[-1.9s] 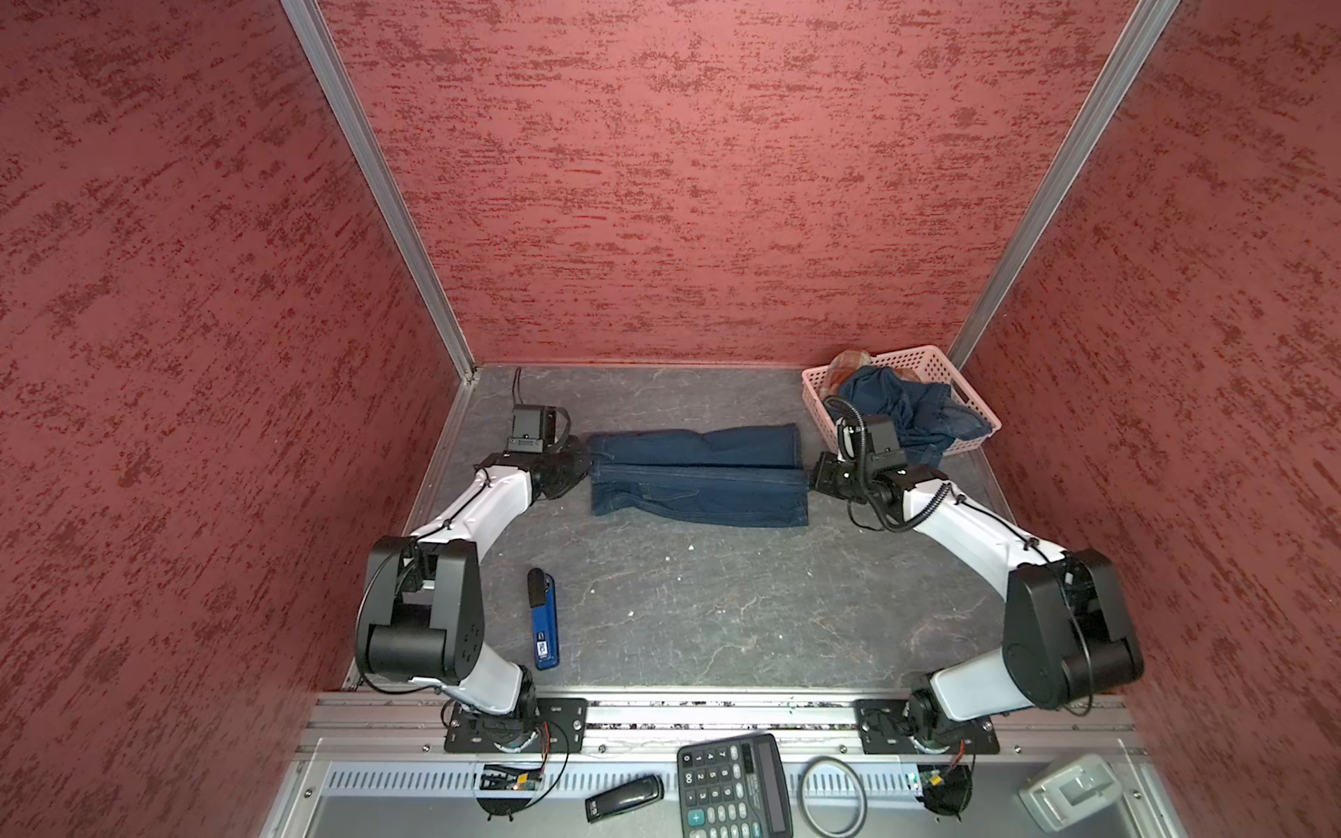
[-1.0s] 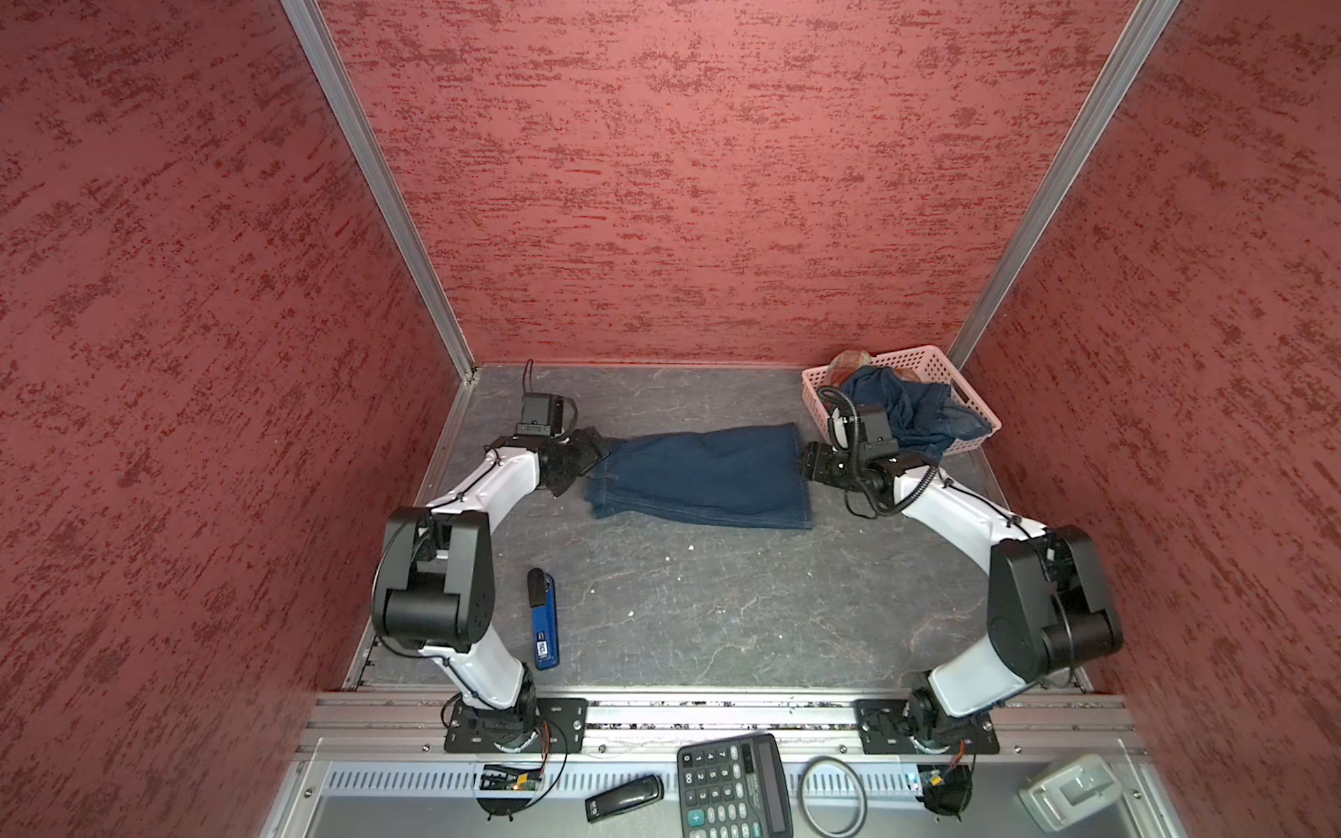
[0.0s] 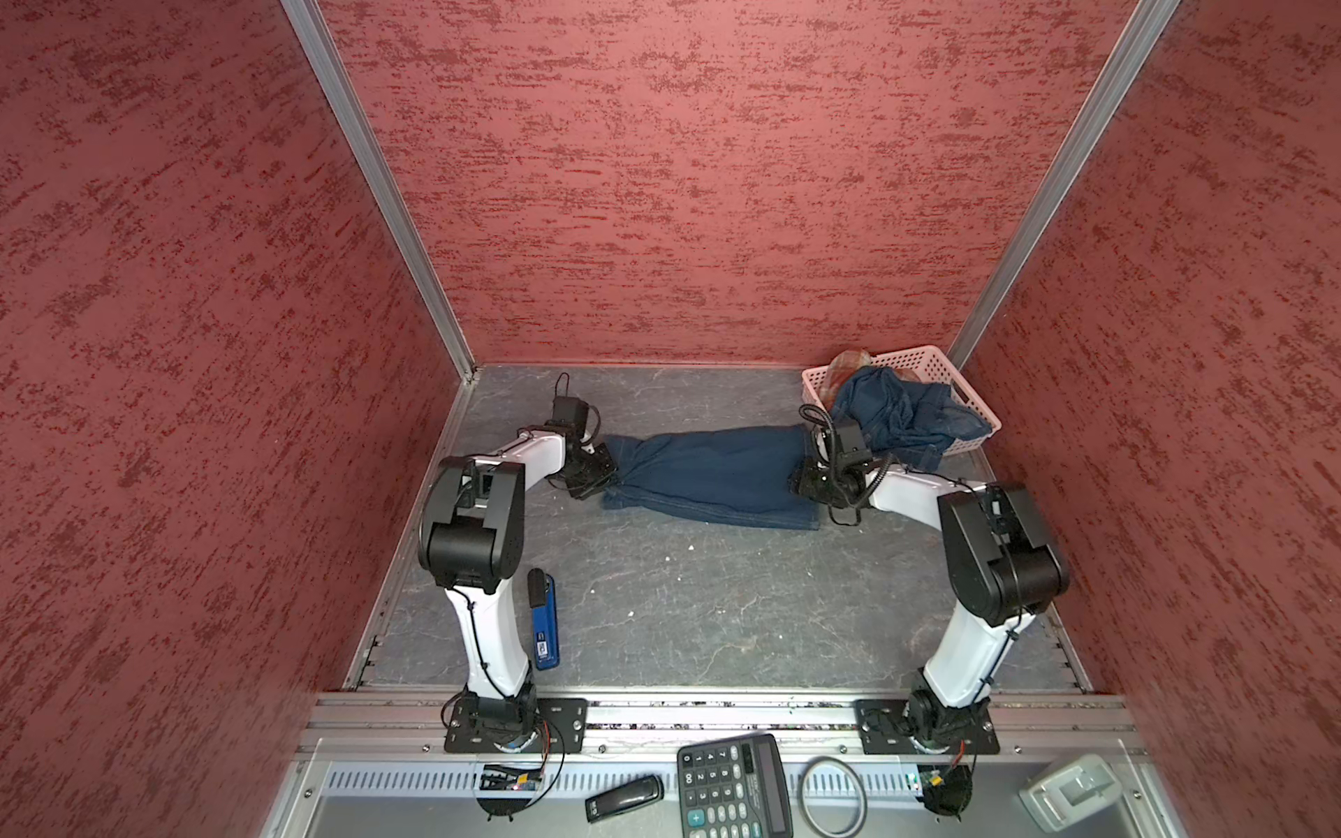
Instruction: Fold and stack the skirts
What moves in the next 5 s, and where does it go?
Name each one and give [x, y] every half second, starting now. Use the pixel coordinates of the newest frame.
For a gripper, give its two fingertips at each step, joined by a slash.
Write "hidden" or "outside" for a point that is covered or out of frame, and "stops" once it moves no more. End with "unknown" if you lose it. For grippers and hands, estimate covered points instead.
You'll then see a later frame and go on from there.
dark blue denim skirt: [714, 476] [704, 475] [708, 475] [726, 483] [734, 490] stops
robot's left gripper: [614, 484]/[615, 483] [593, 456]/[597, 455] [634, 421]/[639, 423] [713, 450]/[717, 453] [740, 463]/[745, 465] [749, 483]/[754, 484] [757, 445]/[799, 449] [676, 456]/[715, 450] [667, 464]/[707, 457] stops
robot's right gripper: [789, 481]/[816, 490] [783, 478]/[809, 487] [764, 487]/[780, 495] [757, 486]/[767, 493] [757, 485]/[774, 498] [781, 500]/[801, 514] [800, 493]/[823, 509] [768, 469]/[788, 476] [747, 500]/[764, 505] [746, 507]/[747, 507] [747, 468]/[749, 469]

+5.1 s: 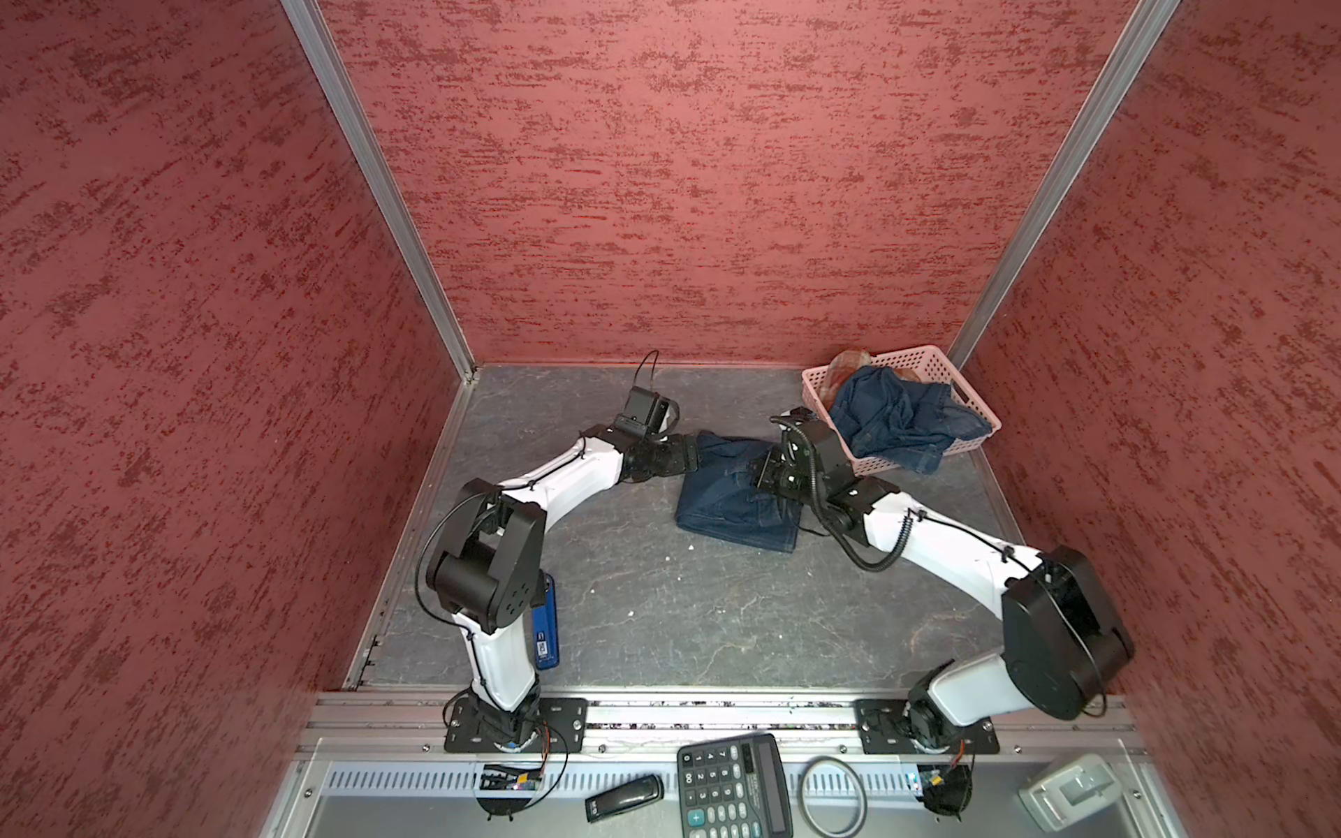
dark blue denim skirt: [742, 492] [746, 496] [755, 498] [756, 499] [756, 499] [747, 497] [703, 491] [682, 494] stops
robot's left gripper: [662, 466]/[700, 458] [681, 462]/[716, 460] [690, 471]/[721, 472] [686, 470]/[723, 471] [677, 459]/[716, 457] [673, 463]/[712, 461] [636, 445]/[677, 440] [672, 458]/[710, 468] [678, 498]/[706, 513] [669, 507]/[696, 522] [678, 509]/[701, 521]
robot's right gripper: [750, 465]/[752, 465] [763, 487]/[765, 487] [778, 510]/[780, 510] [775, 526]/[788, 531] [798, 492]/[819, 503] [802, 512]/[813, 520] [724, 506]/[731, 509] [761, 499]/[776, 511] [766, 504]/[780, 517] stops

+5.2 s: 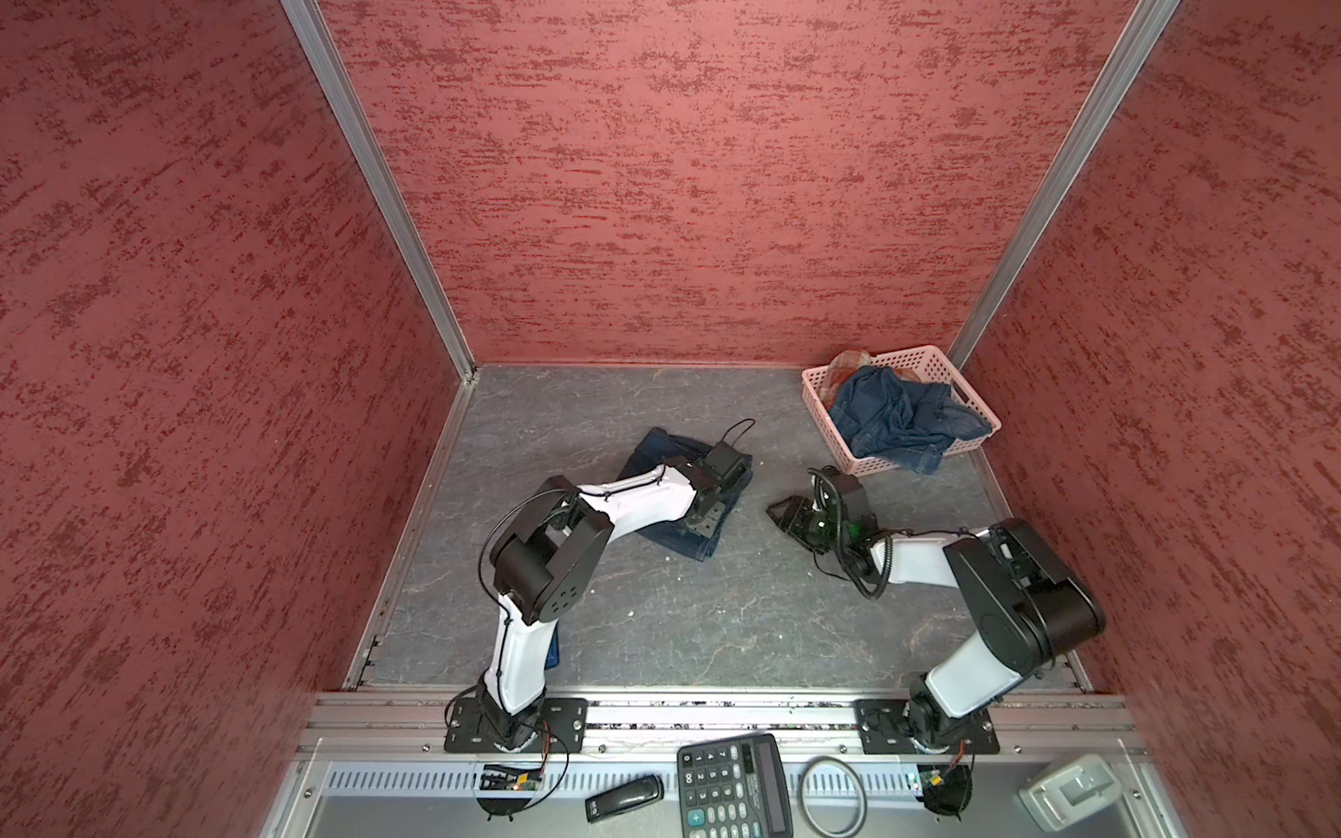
robot's left gripper: [685, 513]/[696, 519] [696, 507]/[697, 507] [695, 492]/[696, 493] [705, 486]/[706, 486] [717, 505]/[718, 505] [714, 507]/[727, 511] [698, 496]/[733, 503] [692, 473]/[724, 485] [697, 498]/[717, 512] [702, 500]/[708, 504] [704, 497]/[707, 498]
robot's right gripper: [769, 509]/[783, 521] [754, 506]/[766, 515] [735, 499]/[744, 506] [732, 500]/[733, 501] [732, 500]/[732, 500] [730, 497]/[734, 501] [733, 500]/[738, 505] [739, 504]/[744, 509] [750, 506]/[754, 511] stops

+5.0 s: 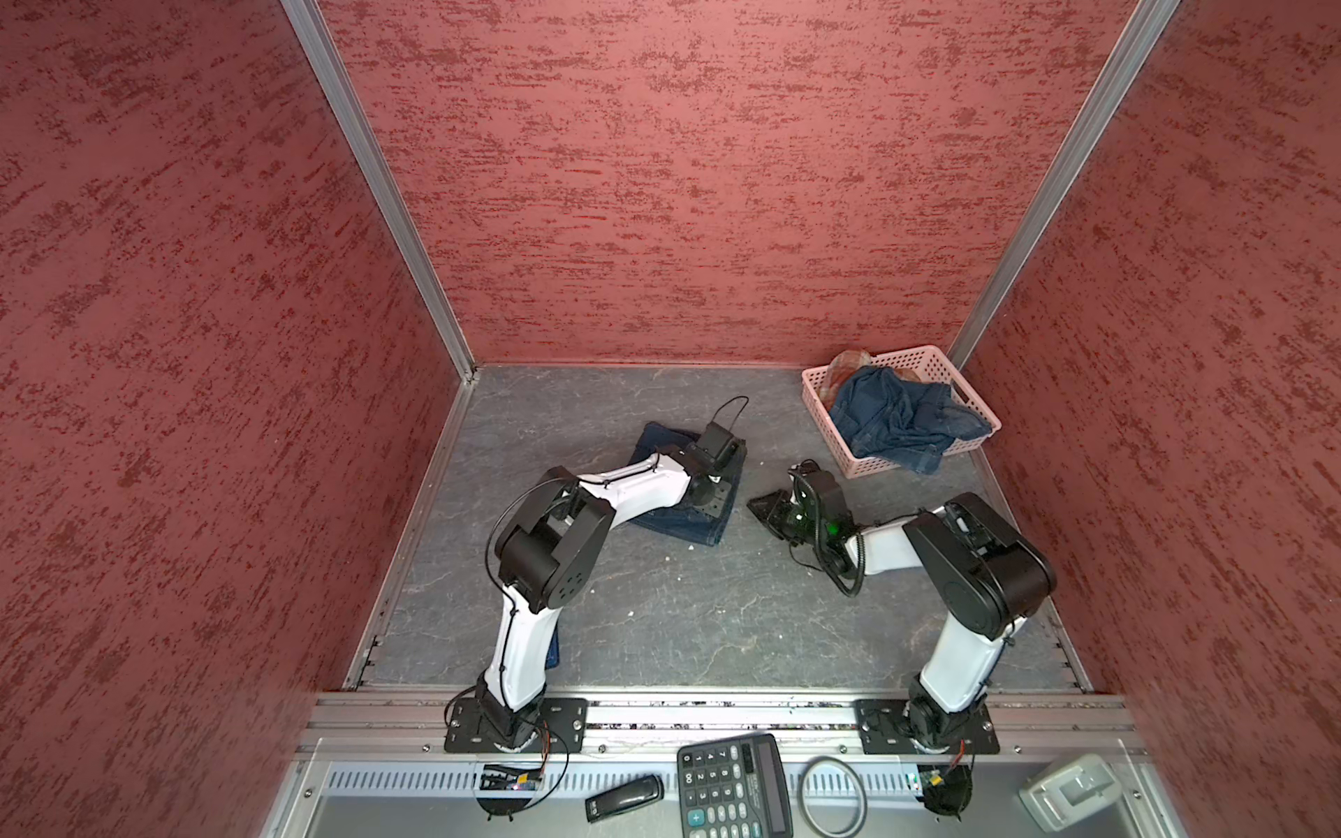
robot's left gripper: [704, 497]/[707, 498] [697, 491]/[700, 492] [698, 488]/[701, 488] [705, 493]/[722, 500] [694, 483]/[719, 496] [689, 483]/[712, 498] [695, 493]/[705, 500] [697, 493]/[700, 495] [696, 486]/[699, 487] [697, 478]/[700, 480] [705, 470]/[708, 472]
robot's right gripper: [749, 503]/[755, 508] [745, 504]/[750, 509] [732, 500]/[737, 505] [732, 501]/[737, 506] [737, 505]/[742, 511] [741, 508]/[747, 514] [741, 509]/[747, 515] [739, 505]/[745, 511] [727, 491]/[732, 497] stops

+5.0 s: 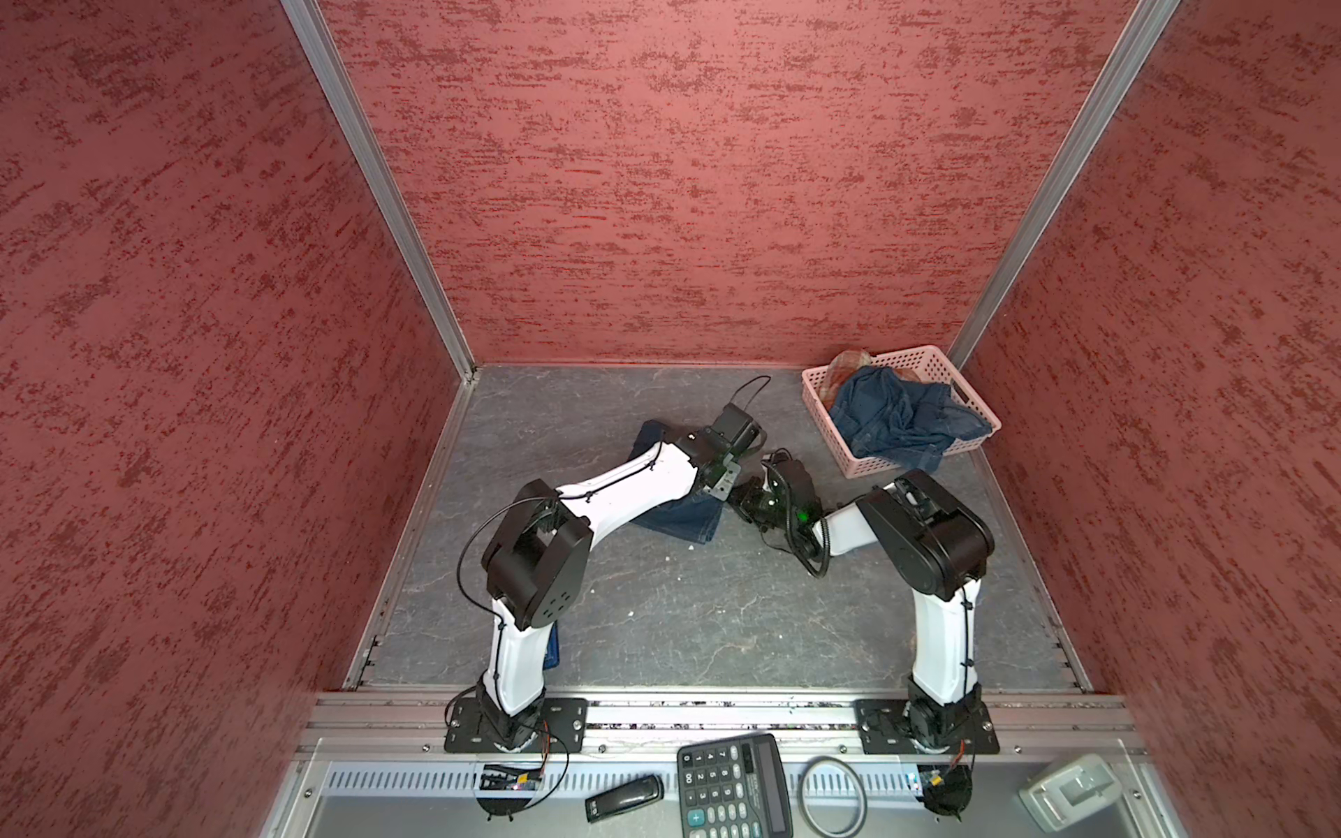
robot's left gripper: [705, 470]/[708, 472] [707, 487]/[710, 488] [709, 508]/[712, 509] [713, 507]/[716, 507] [703, 508]/[738, 510] [672, 451]/[711, 446] [623, 469]/[659, 449] [627, 498]/[661, 477] [631, 499]/[664, 479] [656, 515]/[687, 501] [645, 521]/[681, 506]
robot's right gripper: [724, 493]/[724, 493] [723, 493]/[724, 493] [734, 491]/[743, 502] [758, 486]/[770, 499] [768, 460]/[786, 474] [754, 420]/[774, 433] [698, 446]/[710, 453] [706, 477]/[711, 480] [708, 470]/[713, 473] [704, 452]/[716, 457] [708, 447]/[726, 451]

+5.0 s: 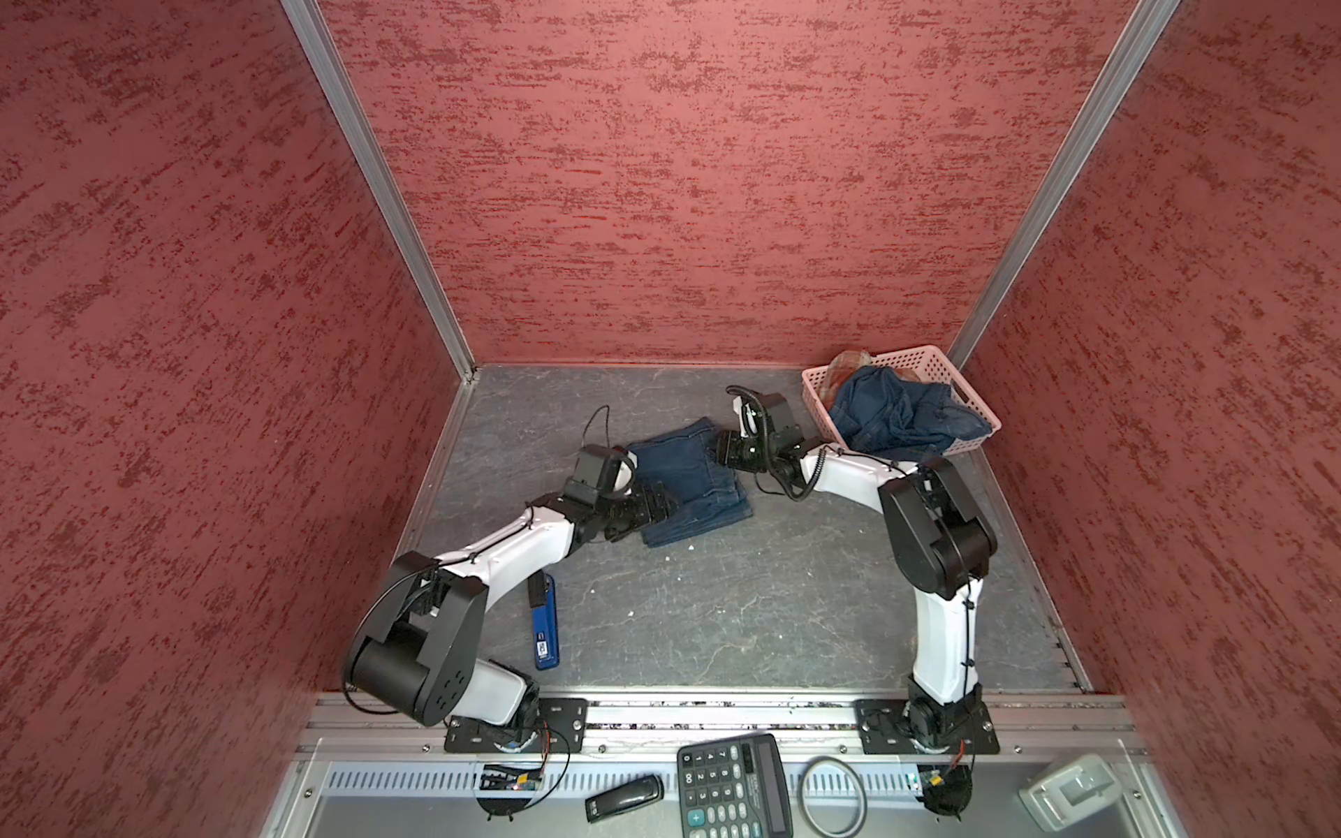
robot's left gripper: [645, 521]/[681, 506] [620, 478]/[655, 464] [621, 467]/[654, 456] [628, 458]/[646, 453] [631, 457]/[645, 452] [632, 450]/[644, 446] [623, 447]/[641, 441] [602, 444]/[641, 430] [607, 474]/[649, 461] [617, 477]/[656, 465] [630, 458]/[633, 457]
robot's right gripper: [708, 447]/[726, 451] [711, 452]/[731, 455] [697, 491]/[719, 489] [679, 497]/[699, 486] [665, 505]/[683, 491] [670, 503]/[670, 503] [672, 509]/[672, 508] [671, 489]/[695, 474] [704, 481]/[730, 479] [696, 481]/[716, 480] [686, 469]/[706, 468]

